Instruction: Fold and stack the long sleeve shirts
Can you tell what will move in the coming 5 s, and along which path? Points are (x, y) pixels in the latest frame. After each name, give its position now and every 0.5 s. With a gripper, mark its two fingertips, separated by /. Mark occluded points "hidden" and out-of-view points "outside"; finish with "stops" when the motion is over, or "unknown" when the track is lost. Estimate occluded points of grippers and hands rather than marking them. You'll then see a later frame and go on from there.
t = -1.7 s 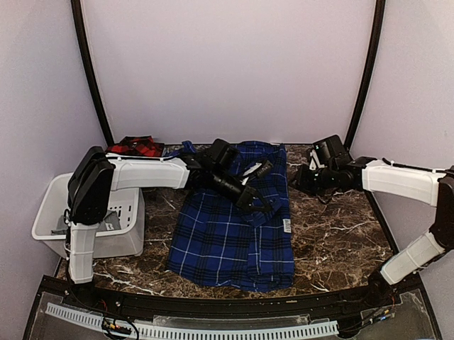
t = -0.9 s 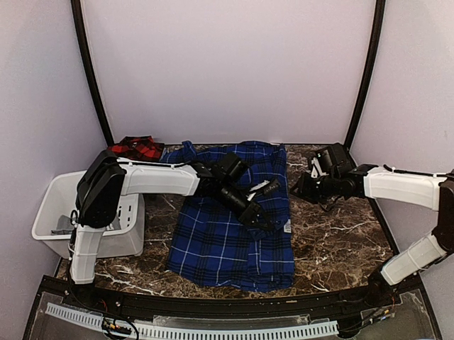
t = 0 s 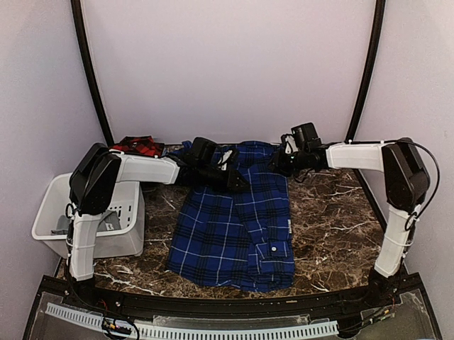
robot's left gripper: (245, 189)/(250, 187) (226, 176)/(235, 173) (226, 188)/(236, 184) (230, 190)/(236, 188) (235, 189)/(235, 189) (232, 188)/(232, 188) (226, 189)/(234, 185) (223, 185)/(231, 182) (221, 176)/(229, 173) (214, 182)/(222, 180) (208, 196)/(217, 194)
robot's right gripper: (267, 167)/(271, 169) (267, 154)/(275, 159) (262, 159)/(269, 164) (260, 156)/(263, 159) (258, 156)/(258, 156) (257, 153)/(257, 153) (256, 143)/(264, 148) (260, 143)/(264, 145) (253, 160)/(255, 161) (255, 147)/(259, 152) (251, 165)/(256, 170)

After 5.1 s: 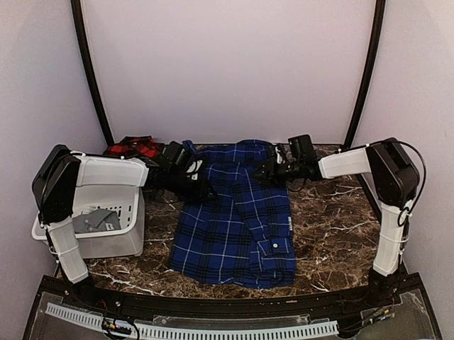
blue plaid long sleeve shirt: (235, 215) (236, 214) (255, 214) (260, 214) (259, 215) (259, 215) (261, 213) (263, 215) (264, 218) stops
robot's left gripper: (209, 200)/(218, 199) (224, 227)/(233, 227) (252, 237)/(262, 236) (229, 194)/(242, 192) (189, 160)/(208, 156) (198, 158)/(200, 158) (219, 141)/(219, 140) (253, 162)/(253, 162) (218, 191)/(218, 191) (211, 201)/(212, 201) (211, 201)/(212, 201)
robot's right gripper: (251, 175)/(256, 179) (262, 195)/(268, 199) (291, 190)/(296, 195) (293, 182)/(301, 186) (284, 177)/(297, 181) (282, 175)/(295, 178) (278, 174)/(291, 177) (285, 168)/(299, 172) (281, 183)/(296, 186) (252, 191)/(266, 194) (236, 187)/(249, 195)

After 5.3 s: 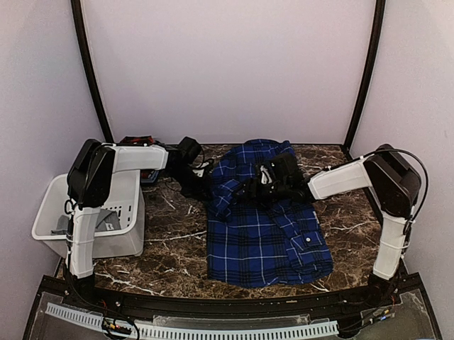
blue plaid long sleeve shirt: (265, 218) (265, 218) (264, 215) (265, 212) (265, 210) (261, 211) (255, 212) (263, 209) (269, 208) (272, 213) (272, 216)
robot's left gripper: (212, 200)/(212, 200) (212, 199)/(214, 199) (206, 186)/(216, 182) (204, 235)/(216, 233) (203, 256)/(214, 254) (210, 265)/(210, 265) (191, 257)/(191, 257) (228, 252)/(228, 252) (256, 255)/(257, 255) (260, 263)/(261, 263) (257, 264)/(269, 266)
robot's right gripper: (233, 195)/(244, 203) (236, 188)/(236, 188) (243, 139)/(243, 139) (261, 99)/(261, 99) (263, 73)/(263, 73) (264, 78)/(264, 78) (270, 81)/(270, 81) (291, 81)/(291, 81) (309, 63)/(309, 63) (305, 87)/(305, 87) (299, 120)/(299, 120)

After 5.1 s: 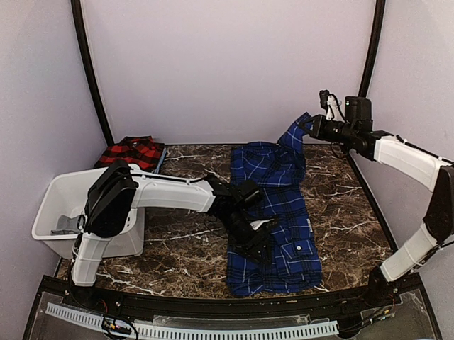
robot's left gripper: (258, 262)/(270, 263) (253, 196)/(261, 192) (251, 183)/(257, 180) (228, 187)/(235, 182) (229, 194)/(237, 189) (233, 202)/(241, 197) (237, 234)/(246, 231) (235, 248)/(242, 247) (240, 245)/(240, 245) (233, 243)/(234, 243) (222, 230)/(233, 229)
robot's right gripper: (299, 124)/(299, 124) (300, 126)/(300, 126) (285, 147)/(285, 147) (272, 197)/(272, 197) (269, 218)/(269, 218) (268, 231)/(275, 227) (278, 237)/(289, 235) (284, 231)/(297, 232) (284, 231)/(297, 231) (283, 230)/(296, 230) (274, 196)/(282, 198)

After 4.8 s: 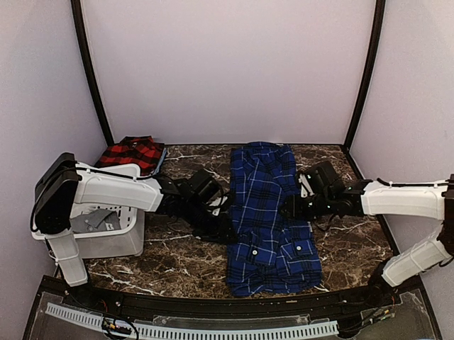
blue plaid long sleeve shirt: (270, 222) (270, 222) (270, 222) (270, 222) (265, 222) (248, 222) (236, 222) stops
robot's left gripper: (226, 242)/(237, 241) (220, 202)/(230, 199) (224, 206)/(233, 203) (232, 206)/(235, 205) (223, 209)/(223, 209) (201, 205)/(202, 205) (191, 201)/(199, 197) (200, 236)/(206, 234) (197, 250)/(205, 247) (216, 265)/(222, 264) (221, 287)/(226, 286)
robot's right gripper: (279, 210)/(291, 212) (262, 173)/(266, 175) (259, 178)/(262, 179) (259, 174)/(262, 176) (251, 174)/(253, 176) (229, 165)/(232, 168) (227, 162)/(231, 166) (232, 186)/(236, 189) (236, 186)/(241, 189) (238, 243)/(245, 245) (235, 273)/(242, 274)

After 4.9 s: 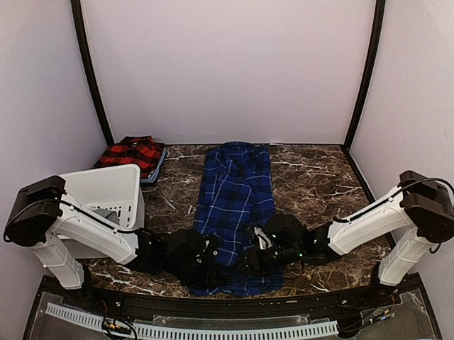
blue plaid long sleeve shirt: (236, 222) (236, 223) (236, 224) (236, 224) (236, 224) (236, 224) (236, 224) (237, 223) (237, 217) (237, 203) (237, 185)
robot's left gripper: (220, 285)/(225, 284) (208, 273)/(215, 271) (187, 271)/(194, 269) (189, 280)/(194, 279) (175, 266)/(188, 263) (180, 264)/(194, 260) (192, 261)/(201, 258) (199, 262)/(200, 262) (209, 247)/(209, 247) (213, 213)/(214, 213) (209, 189)/(209, 189)
robot's right gripper: (233, 270)/(240, 271) (238, 279)/(245, 280) (258, 260)/(265, 262) (273, 278)/(280, 280) (288, 266)/(297, 270) (281, 261)/(289, 266) (278, 256)/(286, 261) (279, 258)/(281, 259) (275, 242)/(275, 242) (271, 211)/(271, 211) (272, 189)/(272, 189)

